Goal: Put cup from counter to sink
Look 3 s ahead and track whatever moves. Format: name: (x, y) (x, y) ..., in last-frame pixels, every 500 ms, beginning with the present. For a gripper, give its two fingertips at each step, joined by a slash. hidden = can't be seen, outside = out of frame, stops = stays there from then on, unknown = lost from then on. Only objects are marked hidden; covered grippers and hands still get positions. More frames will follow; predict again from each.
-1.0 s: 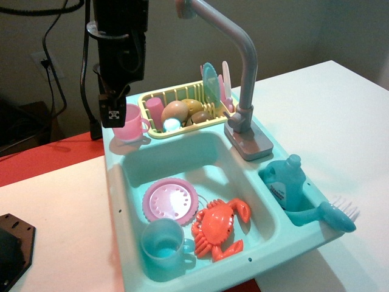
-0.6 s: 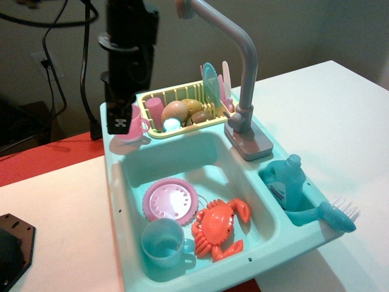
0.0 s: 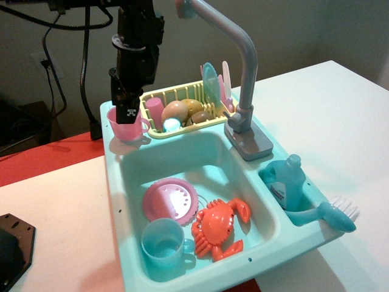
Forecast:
pink cup with handle: (127, 123) (126, 123) (127, 121) (135, 121) (172, 132) (178, 159) (174, 172)
black robot gripper: (126, 123)/(128, 110) (122, 135)/(124, 122) (124, 133)/(126, 126) (135, 133)/(137, 127) (173, 147)/(174, 140) (180, 177)/(181, 170) (176, 189)/(177, 182)

